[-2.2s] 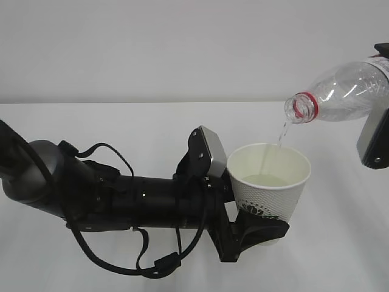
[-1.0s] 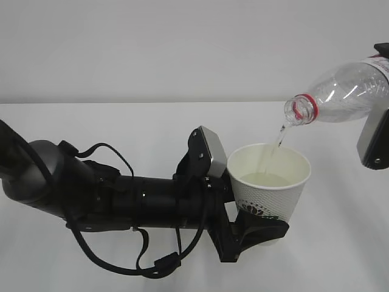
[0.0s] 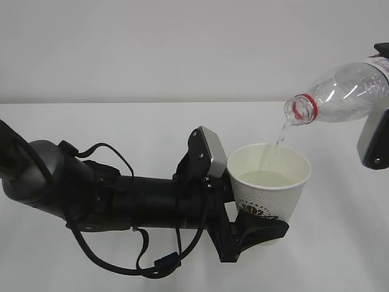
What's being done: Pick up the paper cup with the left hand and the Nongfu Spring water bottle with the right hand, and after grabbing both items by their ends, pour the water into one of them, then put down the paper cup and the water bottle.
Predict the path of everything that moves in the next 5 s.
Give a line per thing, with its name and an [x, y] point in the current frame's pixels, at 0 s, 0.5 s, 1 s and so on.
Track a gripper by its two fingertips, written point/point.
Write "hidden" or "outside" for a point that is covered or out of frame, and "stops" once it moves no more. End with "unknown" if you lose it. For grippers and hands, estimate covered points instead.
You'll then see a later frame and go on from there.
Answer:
clear plastic water bottle: [363, 88] [363, 88] [363, 88] [363, 88] [363, 86] [367, 79] [373, 69] [378, 61] [385, 55] [384, 71] [383, 90]
robot's right gripper: [369, 82]/[380, 50] [369, 82]/[380, 50] [369, 82]/[380, 50] [369, 82]/[380, 50] [369, 81]/[381, 49] [367, 81]/[383, 49] [364, 81]/[387, 50] [361, 78]/outside [359, 73]/outside [360, 69]/outside [359, 90]/[388, 86]

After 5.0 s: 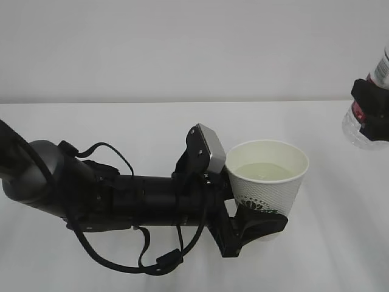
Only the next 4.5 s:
clear plastic water bottle: [383, 90] [381, 119] [371, 135] [362, 129] [351, 122] [339, 117] [330, 121] [328, 123] [326, 123] [325, 122]
robot's right gripper: [359, 90]/[388, 86] [357, 120]/[386, 116] [339, 149]/[365, 145] [330, 146]/[355, 143] [316, 134]/[340, 132] [306, 131]/[328, 129] [300, 135]/[321, 132] [297, 135]/[324, 132] [296, 133]/[325, 131] [295, 125]/[325, 123]

